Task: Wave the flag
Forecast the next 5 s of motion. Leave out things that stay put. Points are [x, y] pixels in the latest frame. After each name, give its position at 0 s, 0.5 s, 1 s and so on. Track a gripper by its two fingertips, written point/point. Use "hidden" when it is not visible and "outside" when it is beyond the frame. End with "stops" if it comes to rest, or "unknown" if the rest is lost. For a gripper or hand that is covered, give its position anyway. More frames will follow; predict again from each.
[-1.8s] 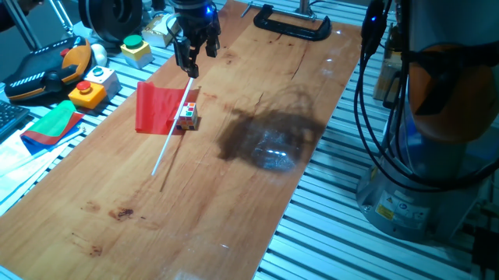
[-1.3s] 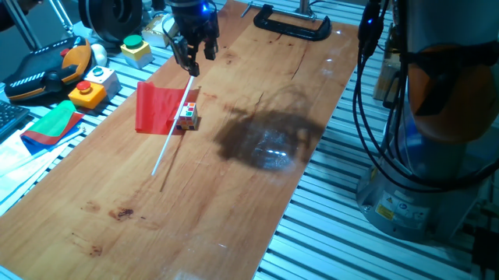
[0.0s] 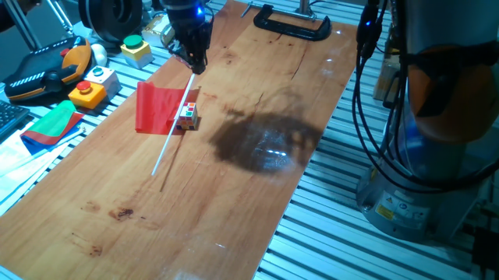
gripper: [199, 71]/[199, 71] [194, 82]/[194, 82] [192, 86]/[192, 86] [190, 88]/[190, 88] [189, 90]/[189, 90] [188, 91]/[188, 91] [188, 91]/[188, 91] [188, 94]/[188, 94] [187, 101]/[187, 101] [183, 104]/[183, 104] [181, 105]/[181, 105]

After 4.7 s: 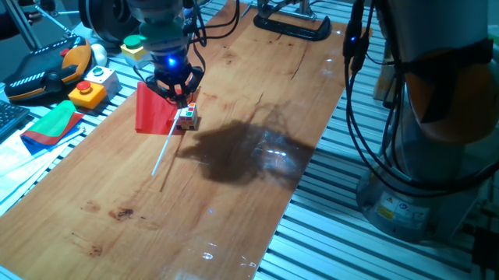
gripper: [182, 105]/[182, 105] [181, 106]/[181, 106] [181, 107]/[181, 107] [181, 107]/[181, 107] [181, 107]/[181, 107] [181, 108]/[181, 108] [179, 109]/[179, 109] [173, 113]/[175, 113] [161, 118]/[177, 118] [161, 123]/[177, 124] [162, 128]/[178, 129]

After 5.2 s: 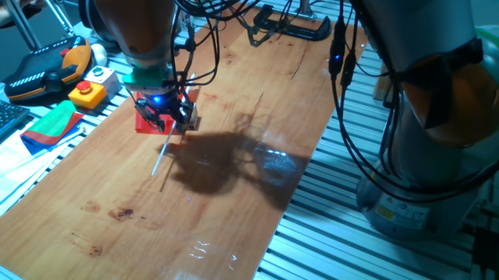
gripper: [163, 128]/[179, 130] [164, 130]/[179, 131] [165, 131]/[178, 132] [166, 132]/[178, 132] [166, 132]/[178, 132] [167, 132]/[178, 133] [166, 134]/[178, 135] [163, 137]/[176, 138] [162, 141]/[175, 141] stops

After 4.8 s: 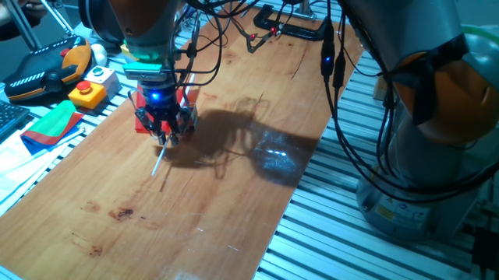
red flag on white stick: [163, 114] [160, 112] [158, 107] [157, 103] [157, 100] [157, 99] [157, 99] [157, 99] [157, 81] [156, 71] [162, 62]
gripper: [163, 142]/[173, 143] [168, 142]/[169, 142] [165, 131]/[167, 131] [166, 121]/[167, 121] [168, 115]/[169, 115] [168, 114]/[169, 114] [168, 115]/[169, 115] [168, 112]/[169, 112] [168, 95]/[169, 95] [164, 86]/[165, 86] [166, 76]/[168, 76]

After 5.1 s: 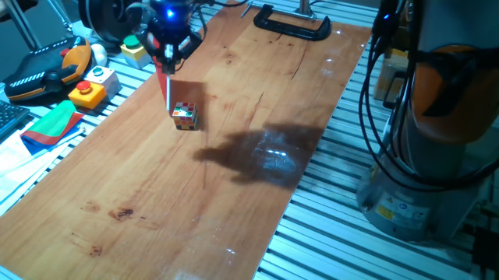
red flag on white stick: [164, 60] [178, 54] [193, 52] [203, 51] [212, 51] [218, 57] [211, 59] [197, 57] [183, 56] [175, 56] [165, 56]

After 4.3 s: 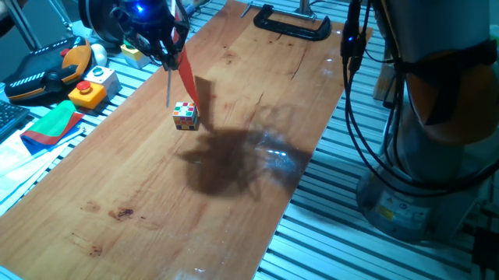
red flag on white stick: [179, 56] [169, 56] [159, 56] [151, 56] [148, 55] [144, 54] [151, 55] [165, 56] [179, 53] [191, 53] [203, 53]

